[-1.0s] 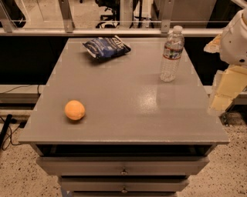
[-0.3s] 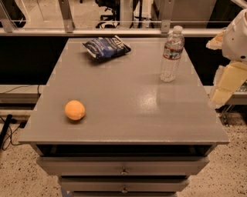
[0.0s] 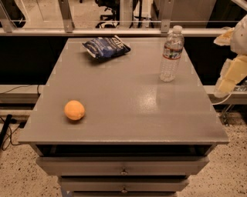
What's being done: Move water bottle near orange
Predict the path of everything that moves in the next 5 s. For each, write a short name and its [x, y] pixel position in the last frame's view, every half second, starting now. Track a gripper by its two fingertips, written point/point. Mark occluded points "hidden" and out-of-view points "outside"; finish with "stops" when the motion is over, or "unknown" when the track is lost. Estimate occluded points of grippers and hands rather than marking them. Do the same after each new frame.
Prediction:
clear plastic water bottle: [172, 55] [172, 55] [172, 55] [172, 55] [172, 55] [172, 55] [172, 55] [172, 54] [173, 52] [176, 48] [165, 47]
robot gripper with yellow fingers: [218, 95]/[215, 42] [217, 83]/[218, 40] [208, 74]/[213, 40] [201, 69]/[204, 39] [194, 65]/[195, 37] [184, 63]/[185, 36] [173, 65]/[175, 38] [165, 62]/[170, 40] [163, 54]/[170, 42] [166, 49]/[172, 38] [156, 48]/[162, 37]

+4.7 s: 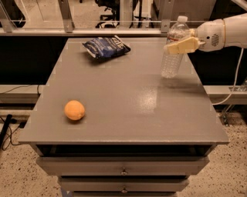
clear plastic water bottle: [175, 48] [161, 46] [136, 52] [111, 61] [97, 70] [93, 73] [92, 75] [93, 77] [94, 80] stops
robot gripper with yellow fingers: [165, 49]/[171, 38] [151, 47]/[158, 36] [125, 53]/[133, 41] [99, 63]/[107, 49] [84, 73]/[93, 57] [80, 76]/[89, 59] [79, 79]/[89, 61] [80, 84]/[89, 61] [82, 93]/[90, 58] [94, 96]/[99, 52] [111, 88]/[118, 45]

